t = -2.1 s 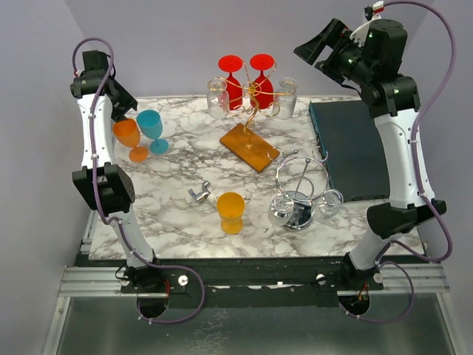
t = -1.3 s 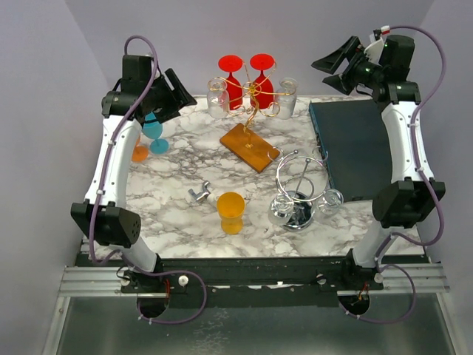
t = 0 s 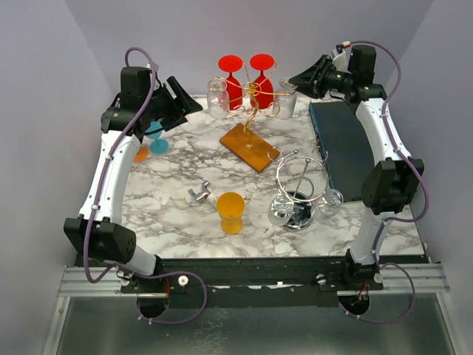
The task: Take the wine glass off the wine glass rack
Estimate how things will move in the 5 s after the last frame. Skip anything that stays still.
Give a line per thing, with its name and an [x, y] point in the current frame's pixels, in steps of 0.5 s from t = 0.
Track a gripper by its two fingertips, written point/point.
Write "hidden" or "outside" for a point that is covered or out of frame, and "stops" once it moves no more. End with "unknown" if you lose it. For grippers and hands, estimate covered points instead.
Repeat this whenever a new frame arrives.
robot's left gripper: [188, 118]/[202, 107] [188, 119]/[202, 108] [188, 119]/[202, 108] [188, 120]/[202, 109] [189, 120]/[203, 109] [190, 120]/[204, 109] [191, 122]/[204, 110] [191, 122]/[205, 111] [192, 122]/[206, 111] [195, 112]/[208, 101] [217, 94]/[229, 83]

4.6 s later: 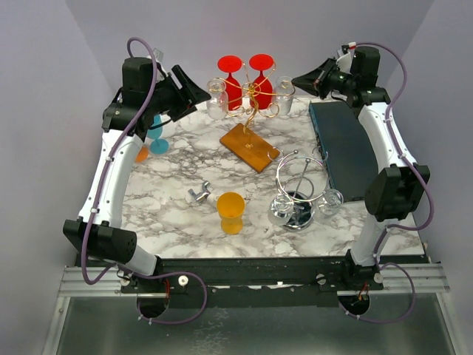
robot's left gripper: [197, 107]/[210, 96] [230, 88]/[242, 78] [264, 88]/[275, 80] [267, 85]/[278, 77] [272, 86]/[280, 80] [278, 87]/[284, 82] stops

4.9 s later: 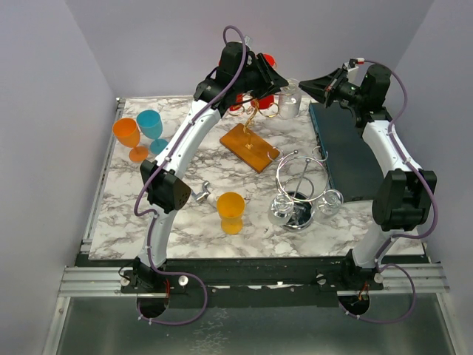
clear wine glass: [290, 101] [289, 101] [287, 101] [283, 98] [279, 96] [276, 93] [274, 90] [273, 88] [275, 87] [277, 86] [281, 85]
robot's left gripper: [279, 88]/[286, 83] [279, 88]/[286, 82] [279, 88]/[286, 82] [279, 87]/[286, 82] [279, 83]/[280, 81] [275, 81]/[277, 79] [273, 78]/[274, 76] [274, 75]/[275, 74] [275, 74]/[277, 73] [278, 74]/[279, 72] [281, 73]/[283, 72]
robot's right gripper: [300, 85]/[300, 85] [299, 85]/[299, 85] [294, 84]/[294, 84] [291, 82]/[291, 82] [289, 80]/[289, 80] [287, 77]/[287, 77] [284, 74]/[284, 74] [284, 71]/[284, 71] [286, 71]/[286, 71] [289, 71]/[289, 71] [292, 70]/[292, 70]

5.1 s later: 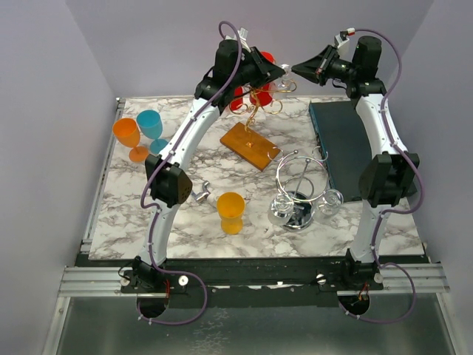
clear wine glass: [287, 84] [288, 84] [289, 85] [290, 85] [290, 85] [290, 85] [291, 86] [293, 88] [295, 87] [297, 88] [301, 89]
robot's left gripper: [282, 73]/[283, 72] [285, 72]/[286, 71] [287, 72]/[288, 71] [289, 73]/[290, 72] [290, 74]/[291, 72] [291, 74]/[292, 73] [293, 75]/[294, 74] [295, 78]/[297, 77] [297, 77]/[299, 76] stops
robot's right gripper: [293, 69]/[293, 69] [295, 69]/[295, 69] [297, 69]/[297, 69] [299, 69]/[299, 69] [300, 70]/[300, 70] [301, 71]/[301, 71] [303, 72]/[303, 72] [305, 74]/[305, 74] stops

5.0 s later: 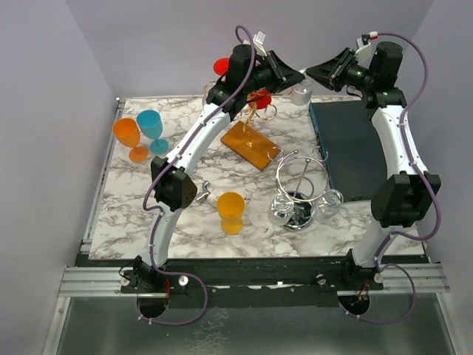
clear wine glass: [302, 89] [303, 96] [301, 99] [301, 99] [301, 99] [303, 100] [313, 98] [314, 95] [318, 89] [320, 74] [291, 58]
robot's left gripper: [301, 77]/[303, 76] [302, 83]/[303, 82] [300, 84]/[301, 83] [300, 83]/[300, 82] [300, 84]/[301, 83] [301, 84]/[302, 82] [293, 76]/[297, 70] [292, 70]/[296, 60] [284, 63]/[288, 51] [260, 59]/[265, 44] [244, 74]/[245, 64]
robot's right gripper: [306, 72]/[307, 74] [303, 77]/[304, 80] [306, 81]/[307, 85] [308, 82]/[309, 86] [308, 85]/[308, 85] [313, 85]/[313, 85] [322, 83]/[322, 83] [323, 81]/[323, 81] [328, 78]/[328, 78] [339, 57]/[339, 57] [308, 38]/[308, 38]

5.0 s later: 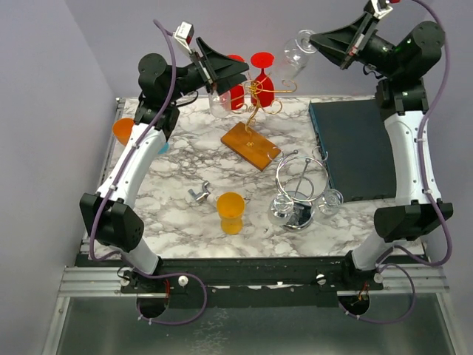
clear wine glass: [293, 58] [264, 59] [256, 61] [247, 62] [247, 57] [238, 51] [217, 58] [188, 97] [168, 144] [172, 150] [178, 150]
robot's left gripper: [245, 75]/[247, 64] [236, 67]/[230, 60] [225, 71]/[218, 62] [234, 69]/[227, 63] [243, 63]/[239, 61] [235, 53]/[234, 52] [215, 52]/[215, 51] [190, 96]/[191, 95] [173, 145]/[175, 144] [183, 152]/[184, 151] [186, 150]/[187, 150]
robot's right gripper: [311, 38]/[311, 38] [275, 41]/[275, 41] [274, 40]/[274, 40] [265, 42]/[265, 42] [268, 38]/[268, 38] [271, 34]/[266, 43] [303, 33]/[305, 51] [322, 40]/[334, 55] [324, 48]/[340, 62] stops

